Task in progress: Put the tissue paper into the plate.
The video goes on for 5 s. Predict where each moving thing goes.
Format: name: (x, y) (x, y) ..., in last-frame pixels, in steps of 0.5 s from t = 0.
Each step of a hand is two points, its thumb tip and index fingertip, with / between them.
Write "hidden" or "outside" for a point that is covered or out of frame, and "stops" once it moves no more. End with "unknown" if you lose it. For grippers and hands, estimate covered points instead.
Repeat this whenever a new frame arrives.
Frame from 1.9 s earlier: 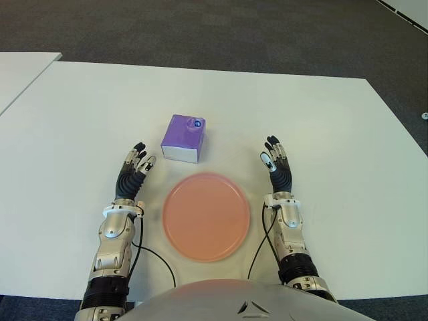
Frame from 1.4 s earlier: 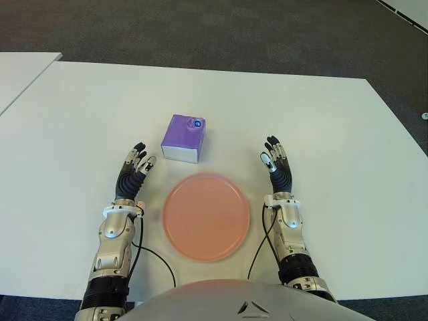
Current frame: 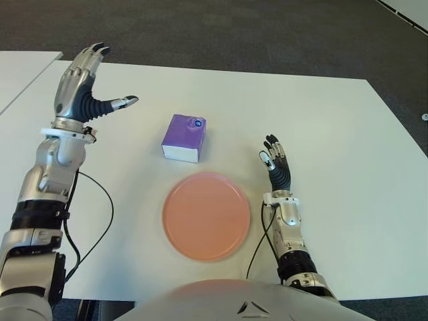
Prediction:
left robot hand: (137, 98)/(109, 49) (169, 117)/(159, 66) (181, 140)/(183, 95) (186, 165)/(201, 128) (183, 168)/(199, 132) (179, 162)/(193, 127) (175, 155)/(188, 121) (176, 150)/(188, 115) (178, 154)/(191, 119) (179, 162)/(193, 128) (181, 166)/(195, 132)
right robot hand: (261, 152)/(268, 136) (260, 151)/(267, 135) (255, 162)/(265, 143) (250, 176)/(264, 152) (247, 179)/(263, 153) (246, 179)/(261, 153) stops

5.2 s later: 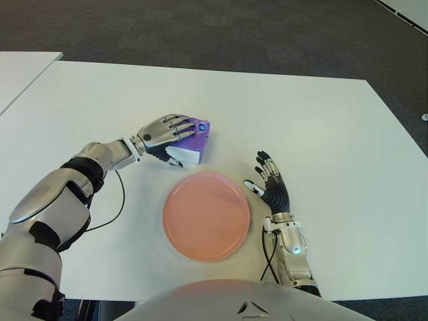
purple tissue pack: (188, 140) (189, 139) (190, 137) (188, 134) (186, 134) (184, 136) (183, 138) (182, 129) (181, 114) (179, 100) (182, 88)
left robot hand: (182, 167)/(196, 132) (184, 166)/(197, 132) (185, 164)/(197, 131) (184, 161)/(195, 128) (183, 160)/(191, 127) (183, 160)/(188, 128) (185, 157)/(186, 129) (186, 148)/(183, 120) (186, 134)/(178, 105) (187, 120)/(173, 90) (189, 113)/(174, 75)

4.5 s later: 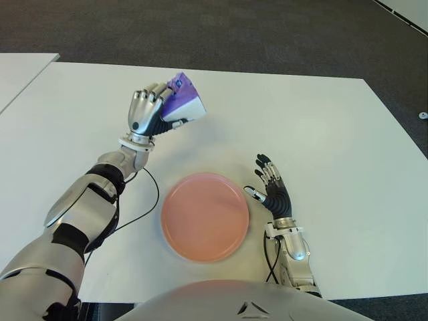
purple tissue pack: (179, 100) (182, 88) (185, 77) (194, 108) (201, 179) (194, 207) (197, 209) (197, 208) (200, 209) stops
left robot hand: (187, 120)/(173, 90) (189, 113)/(174, 75) (191, 106)/(175, 59) (196, 136)/(188, 87) (194, 199)/(206, 158) (183, 224)/(203, 187) (185, 225)/(206, 192) (184, 225)/(206, 194) (189, 228)/(208, 195) (191, 226)/(210, 192) (189, 230)/(214, 190)
right robot hand: (245, 187)/(258, 155) (246, 186)/(258, 155) (247, 186)/(259, 155) (249, 184)/(260, 155) (251, 182)/(263, 154) (251, 181)/(263, 154) (250, 179)/(262, 153) (251, 178)/(263, 153) (251, 179)/(261, 153) stops

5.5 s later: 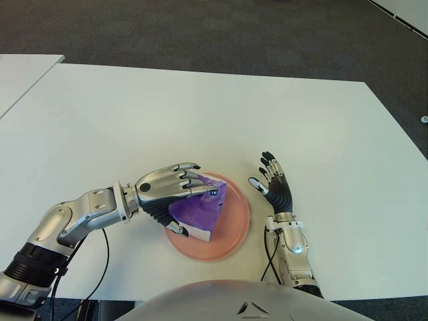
purple tissue pack: (198, 206) (203, 200) (206, 197) stops
left robot hand: (187, 235)/(218, 189) (187, 230)/(215, 182) (180, 207)/(204, 156) (164, 158)/(182, 103) (81, 125)/(111, 71) (138, 131)/(130, 105) (176, 153)/(165, 137) (179, 149)/(168, 133) (175, 146)/(164, 131) (163, 149)/(150, 134) (157, 154)/(142, 139)

